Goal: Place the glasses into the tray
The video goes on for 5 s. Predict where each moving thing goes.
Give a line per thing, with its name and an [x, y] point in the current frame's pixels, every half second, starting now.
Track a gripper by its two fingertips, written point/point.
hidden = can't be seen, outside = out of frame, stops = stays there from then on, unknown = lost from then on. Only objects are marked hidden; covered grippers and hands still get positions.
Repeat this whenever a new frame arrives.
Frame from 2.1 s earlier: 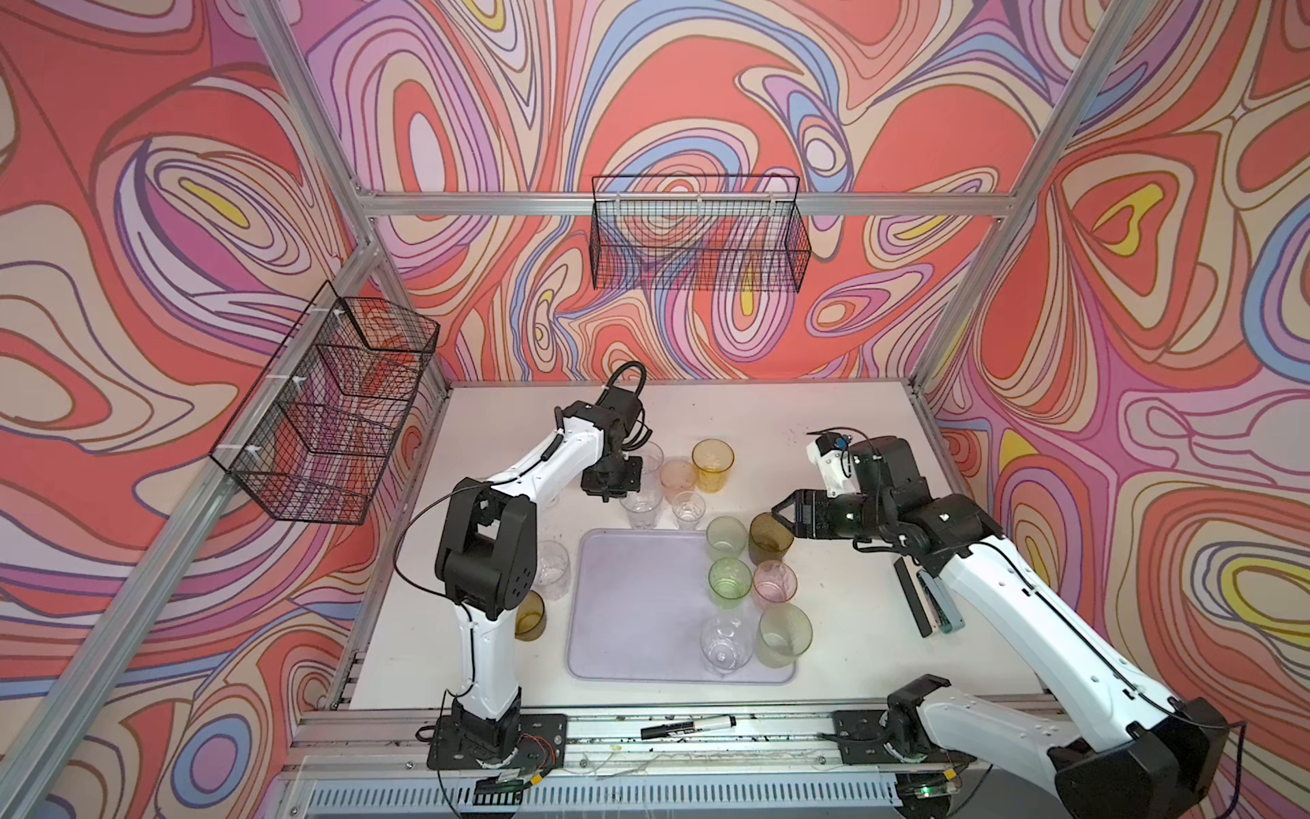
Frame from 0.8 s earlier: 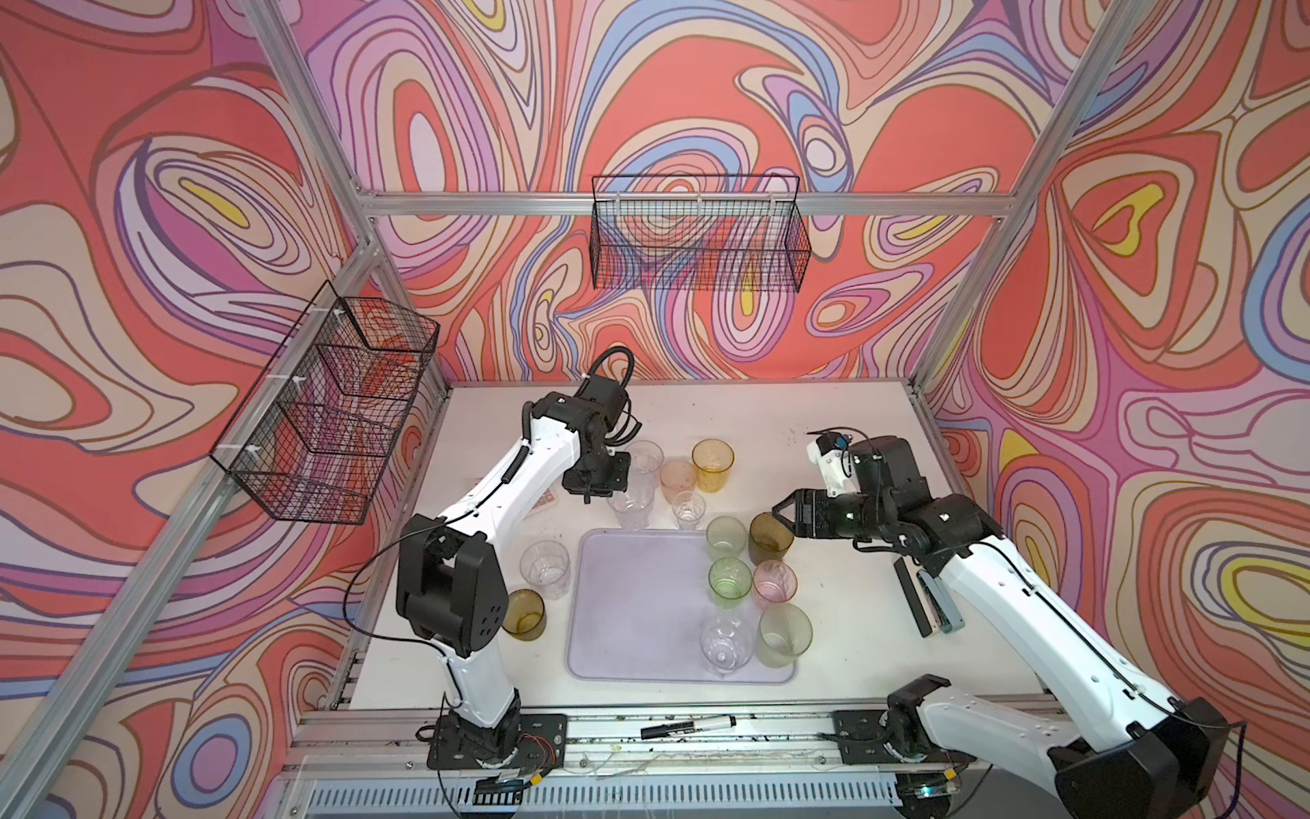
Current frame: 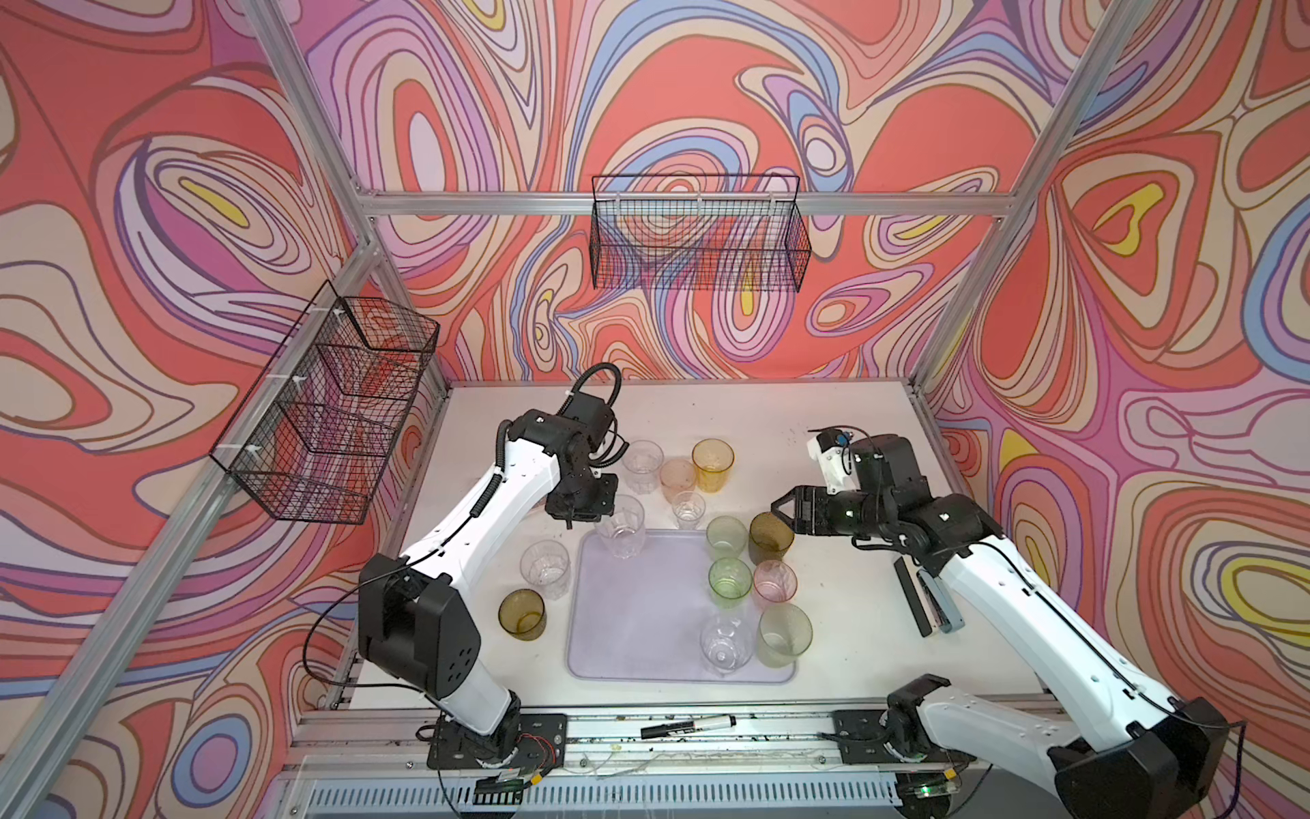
clear faceted glass: [622, 526] [628, 554] [632, 579] [637, 599] [644, 618] [651, 631] [659, 641] stops
robot's left gripper: [597, 519]/[600, 519] [602, 541]/[604, 542] [607, 569]/[609, 569] [611, 589]/[613, 589] [617, 610]/[620, 610] [626, 619]/[628, 620] [634, 629]/[637, 630] [638, 634]/[640, 634] [643, 636]/[646, 637] stops

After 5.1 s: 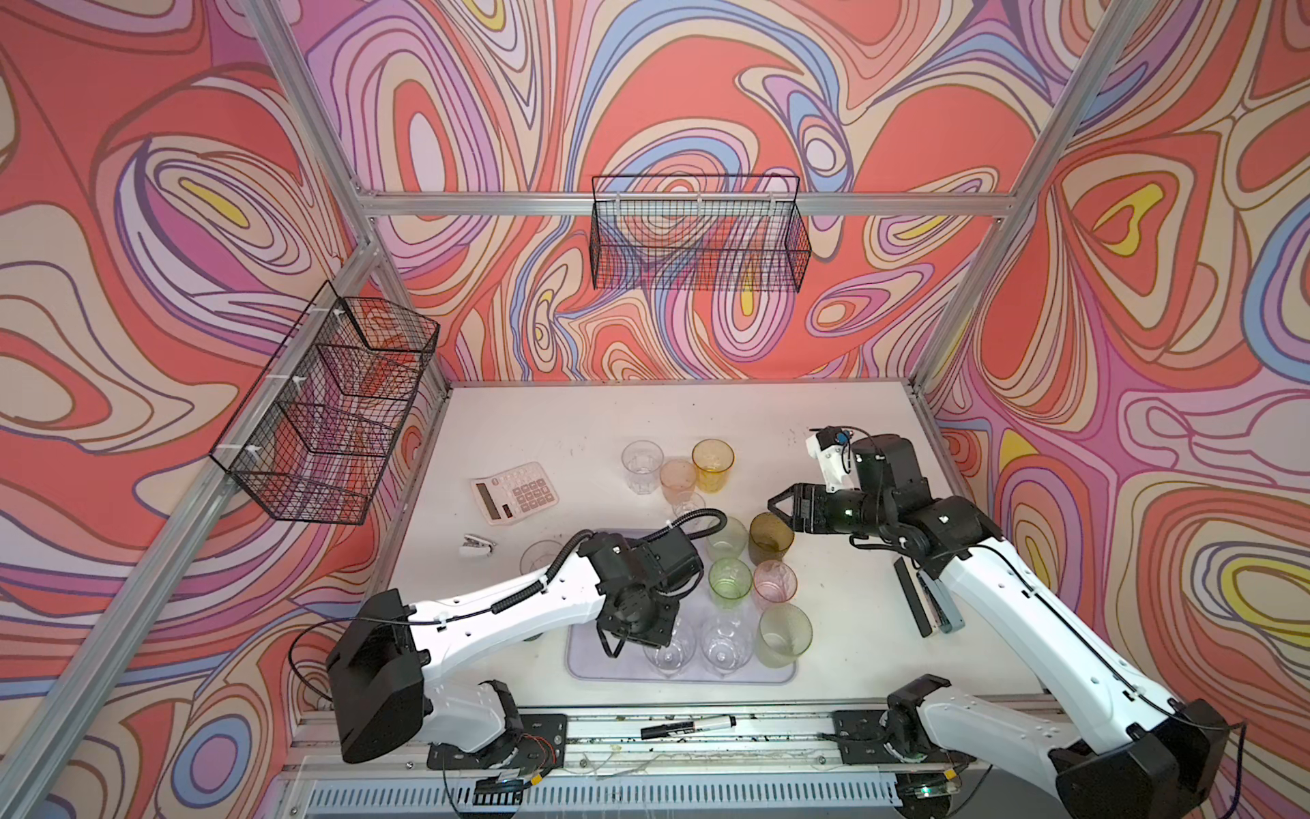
robot's left gripper: [643, 632]/[660, 636] [650, 594]/[670, 599] [658, 545]/[677, 550] [661, 515]/[680, 519] [663, 511]/[678, 514] [667, 503]/[681, 506] stops

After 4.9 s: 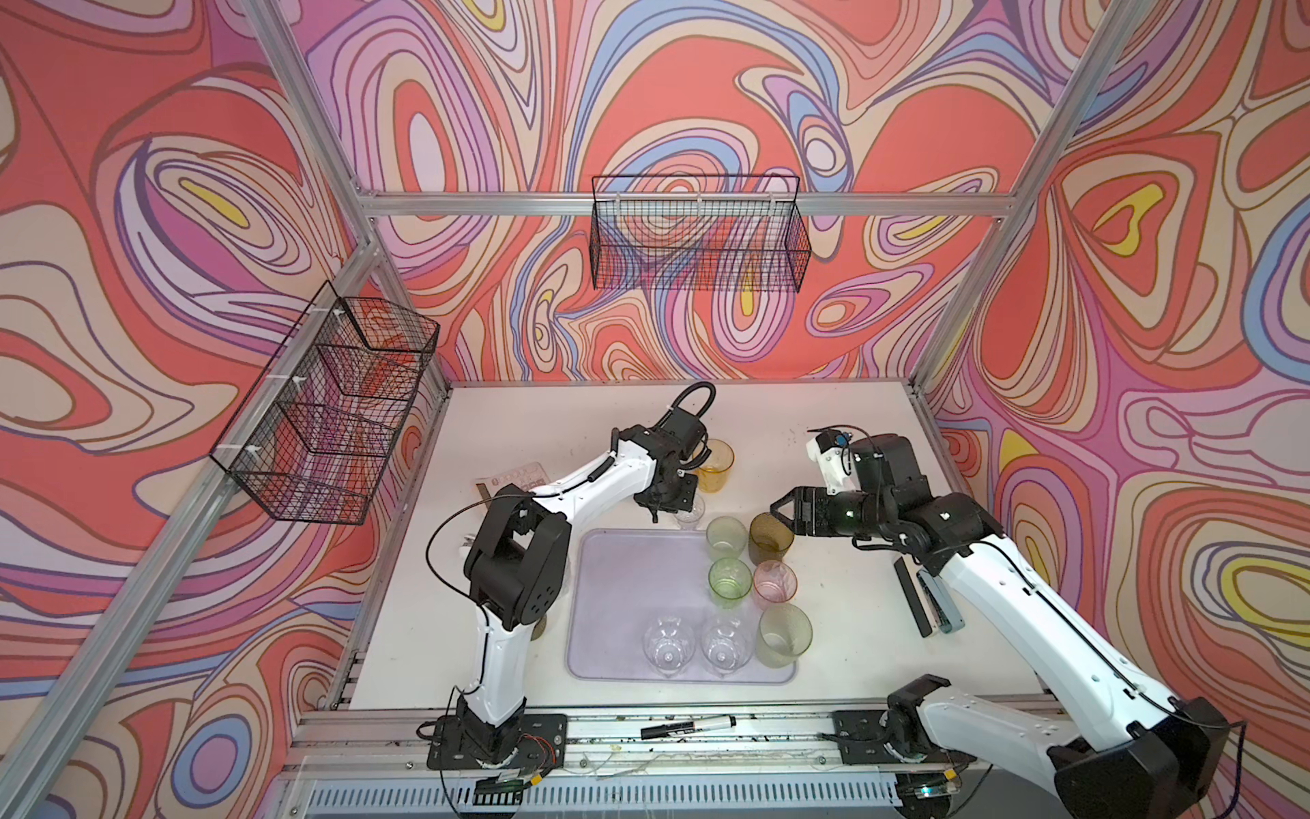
small clear glass: [688, 510] [688, 508] [682, 514] [672, 533] [669, 561] [669, 581] [669, 592] stops
robot's left gripper: [673, 505]/[675, 505] [671, 502]/[674, 503] [666, 501]/[668, 502] [654, 526]/[657, 526] [654, 546]/[656, 546] [654, 567]/[656, 567] [652, 576]/[654, 577] [651, 585]/[654, 585] [653, 588]/[657, 588] stops

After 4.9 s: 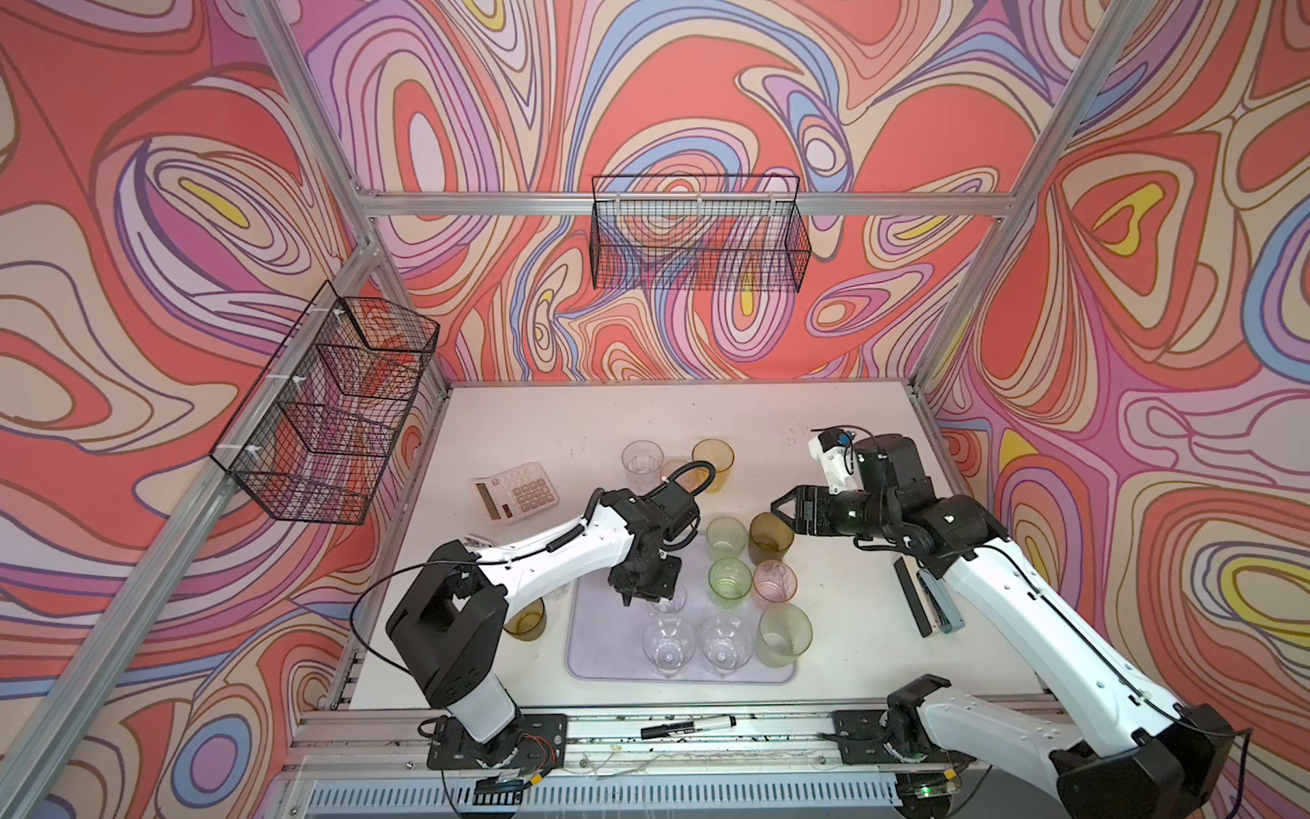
robot's left gripper: [650, 595]/[657, 597] [646, 596]/[660, 599] [642, 572]/[658, 576] [630, 521]/[647, 524] [621, 489]/[640, 491] [614, 470]/[632, 472] [618, 458]/[635, 458] stops

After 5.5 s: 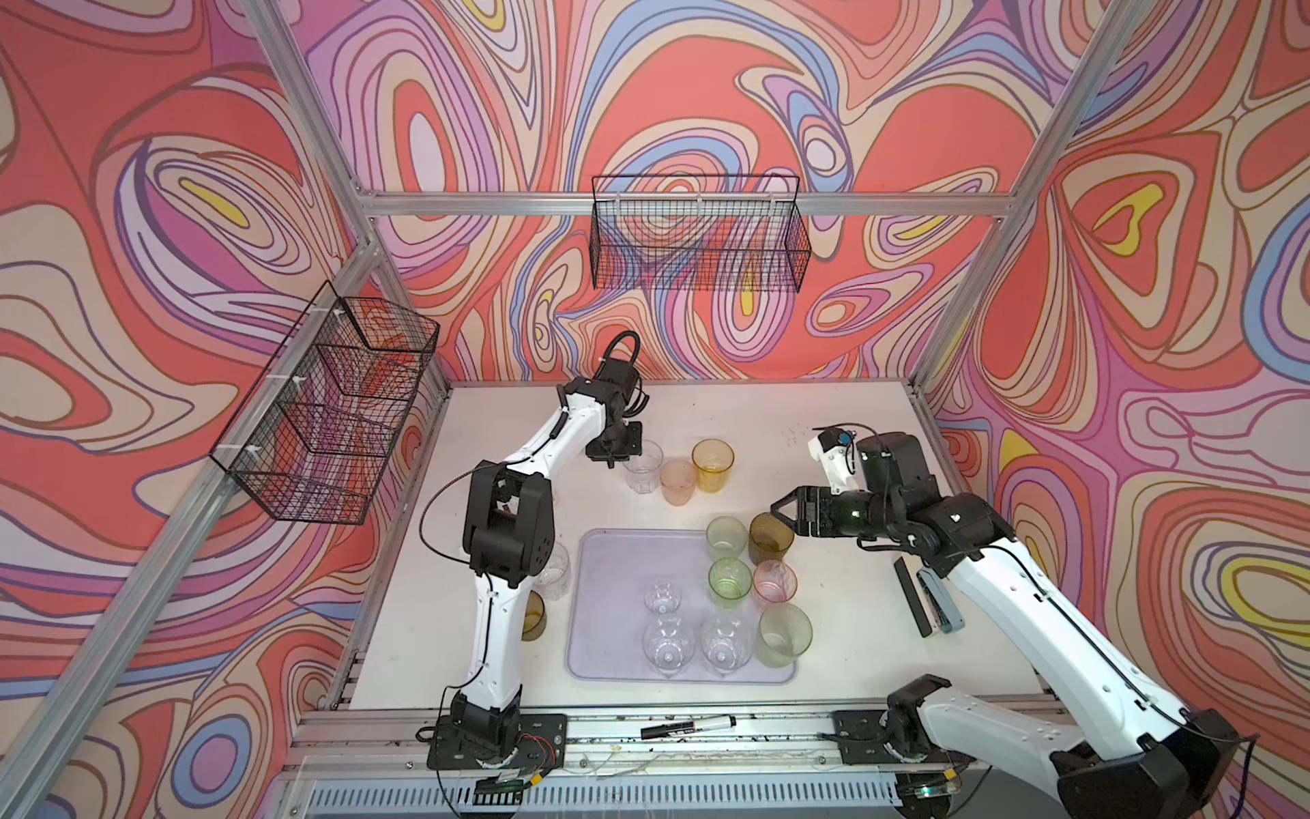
clear tumbler: [643, 467] [639, 469] [635, 459] [628, 457] [636, 479] [643, 502] [651, 524] [662, 532] [673, 540] stops
robot's left gripper: [623, 457]/[626, 457] [619, 458]/[621, 458] [614, 447]/[616, 447] [606, 447]/[608, 447] [596, 470]/[599, 470] [605, 495]/[607, 495] [630, 509]/[632, 509] [642, 520]/[645, 520] [652, 527]/[654, 527] [657, 533]/[660, 533] [659, 534]/[662, 534]

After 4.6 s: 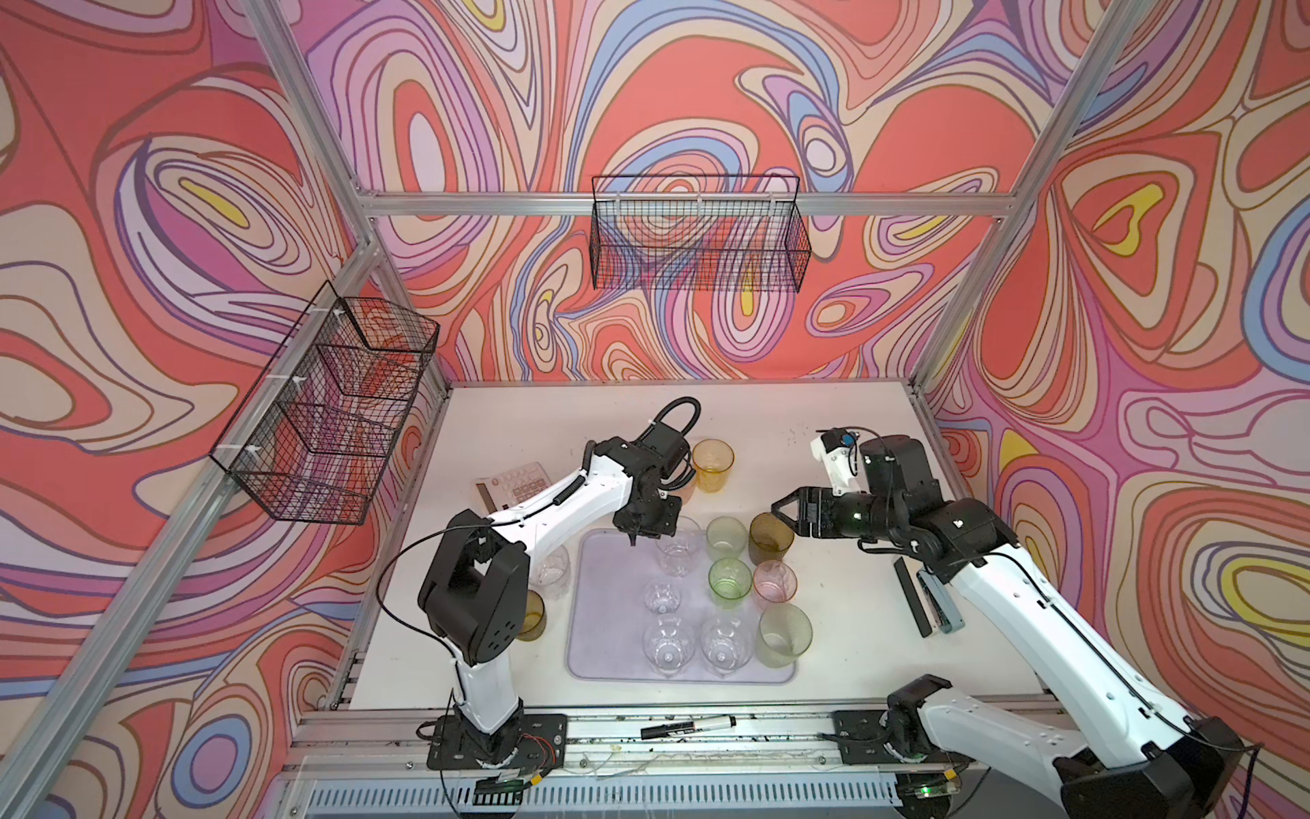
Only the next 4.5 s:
robot's left gripper: [658, 533]/[660, 533] [659, 534]/[662, 534] [661, 534]/[663, 535] [659, 535]/[665, 537] [655, 531]/[668, 534] [655, 505]/[669, 509] [635, 472]/[649, 475] [641, 468]/[656, 470] [652, 465]/[667, 467] [653, 468]/[669, 469]

